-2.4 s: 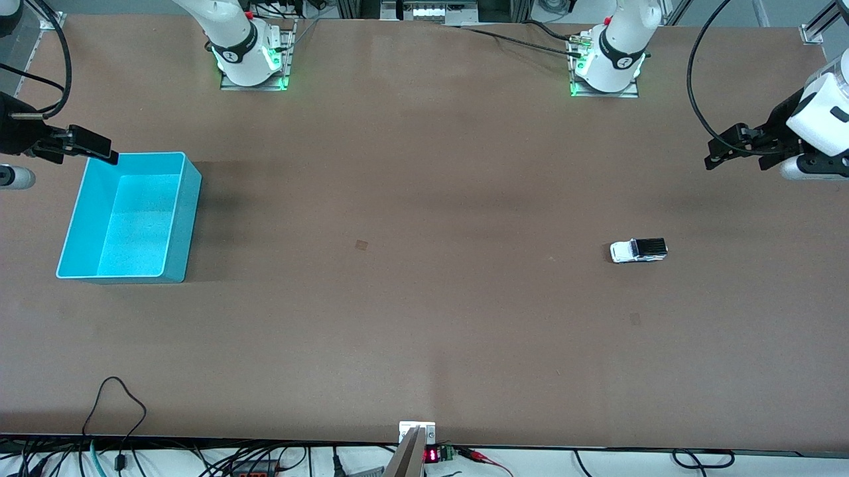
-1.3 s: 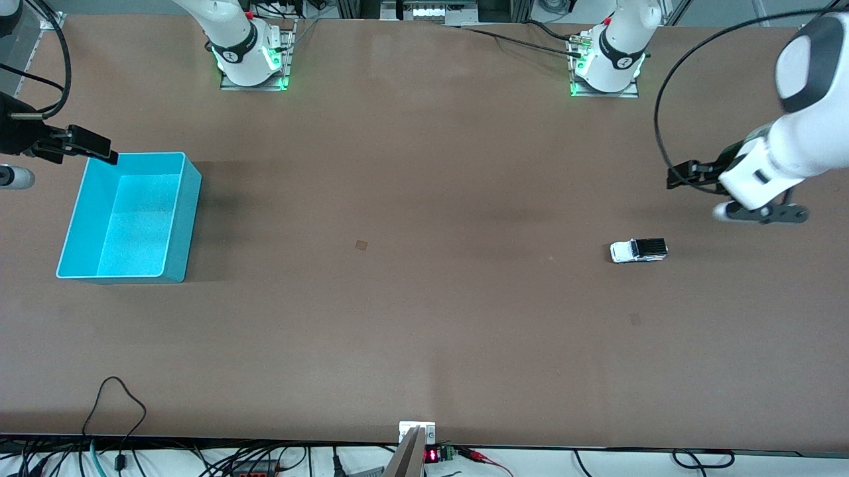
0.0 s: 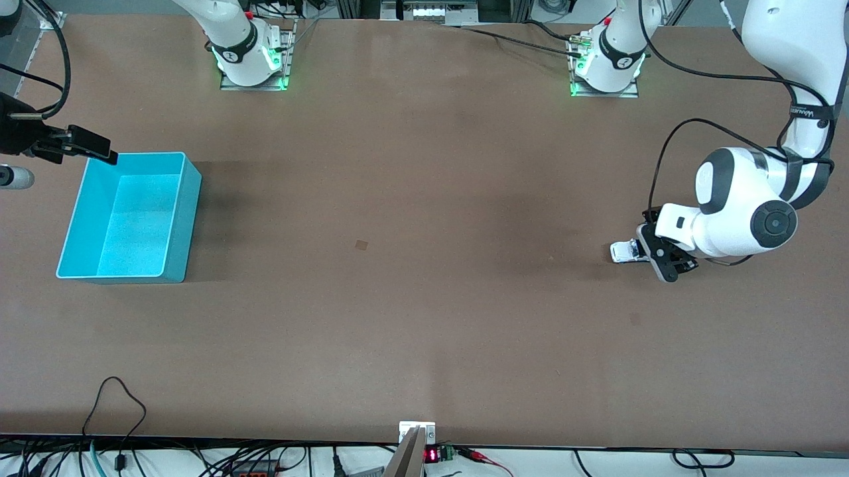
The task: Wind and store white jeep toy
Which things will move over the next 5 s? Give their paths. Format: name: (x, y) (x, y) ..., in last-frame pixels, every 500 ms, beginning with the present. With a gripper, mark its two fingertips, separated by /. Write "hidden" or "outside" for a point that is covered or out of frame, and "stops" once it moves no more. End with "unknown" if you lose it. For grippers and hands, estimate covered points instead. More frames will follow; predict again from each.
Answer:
robot's left gripper: (643, 226)/(660, 259) (647, 233)/(659, 267) (641, 232)/(648, 265) (645, 234)/(650, 266) (643, 238)/(647, 264) (643, 243)/(645, 261) (643, 239)/(643, 257) (638, 237)/(639, 255) (638, 238)/(640, 256) (641, 238)/(643, 256) (649, 237)/(652, 255)

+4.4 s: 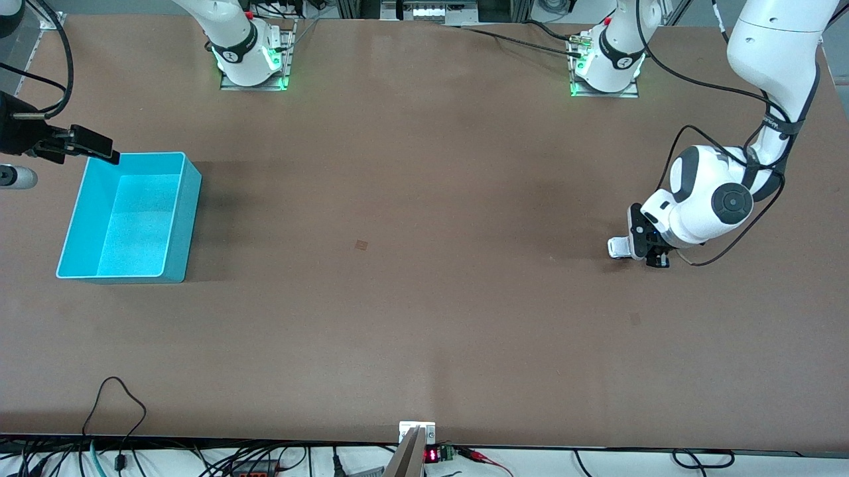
white toy jeep with black roof: (635, 246) (644, 246) (655, 245) (668, 245) (682, 245) (693, 244) (694, 244) (687, 244) (645, 243) (581, 241) (505, 238)
robot's left gripper: (640, 238)/(642, 256) (648, 237)/(651, 256) (660, 237)/(662, 255) (672, 236)/(674, 254) (685, 236)/(687, 254) (702, 237)/(703, 255) (709, 237)/(710, 255) (712, 232)/(712, 266) (729, 235)/(728, 273) (682, 246)/(683, 285) (629, 242)/(642, 283)

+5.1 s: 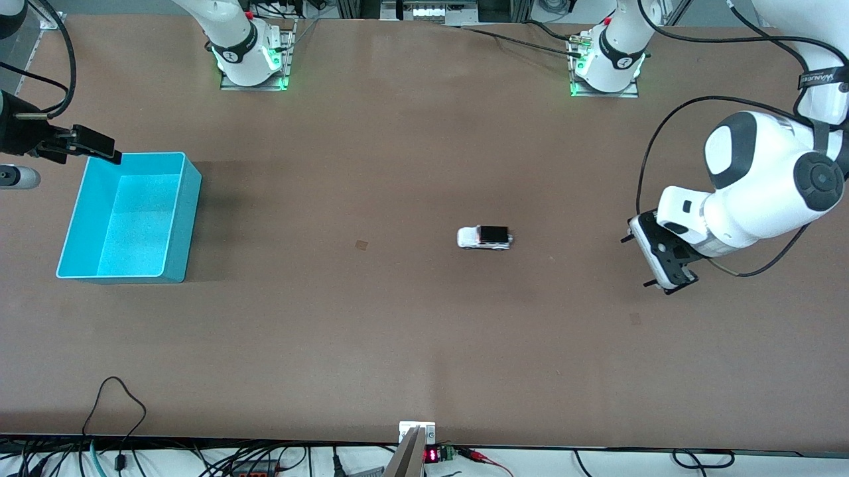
white toy jeep with black roof: (484, 237) (416, 235) (351, 233) (305, 231) (288, 231) stops
robot's left gripper: (626, 242)/(646, 282) (636, 254)/(675, 283) (673, 253)/(719, 266) (705, 226)/(752, 228) (716, 218)/(765, 218) (715, 209)/(764, 209) (718, 206)/(767, 206) (719, 204)/(769, 204) (716, 199)/(766, 199) stops
robot's right gripper: (67, 159)/(117, 159) (69, 160)/(119, 161) (82, 169)/(130, 170) (98, 176)/(144, 173) (126, 179)/(166, 167) (187, 176)/(223, 153) (226, 197)/(247, 165) (258, 206)/(268, 172) (273, 221)/(279, 189) (281, 236)/(285, 204) (282, 243)/(286, 211)

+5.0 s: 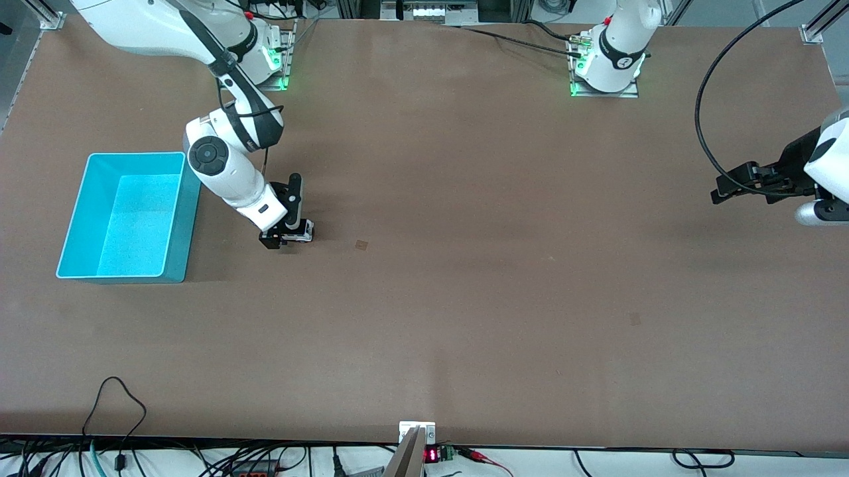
white toy jeep with black roof: (288, 231) (288, 231) (284, 234) (244, 239) (171, 234) (134, 221) (138, 216) (148, 217) (154, 218) stops
robot's right gripper: (282, 243)/(286, 211) (284, 241)/(287, 217) (280, 241)/(284, 224) (233, 245)/(245, 229) (153, 235)/(173, 224) (111, 217)/(134, 212) (127, 212)/(147, 211) (133, 213)/(152, 213) (138, 216)/(157, 216) (137, 215)/(160, 215) (121, 216)/(157, 217)

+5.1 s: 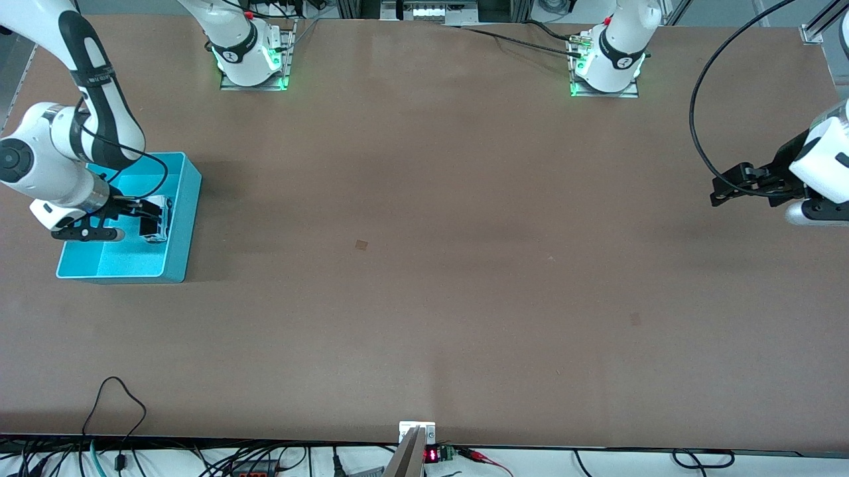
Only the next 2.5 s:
robot's right gripper: (118, 216)/(154, 217) (92, 198)/(133, 199) (39, 176)/(90, 177) (14, 158)/(70, 159) (41, 162)/(97, 160) (57, 163)/(110, 163)

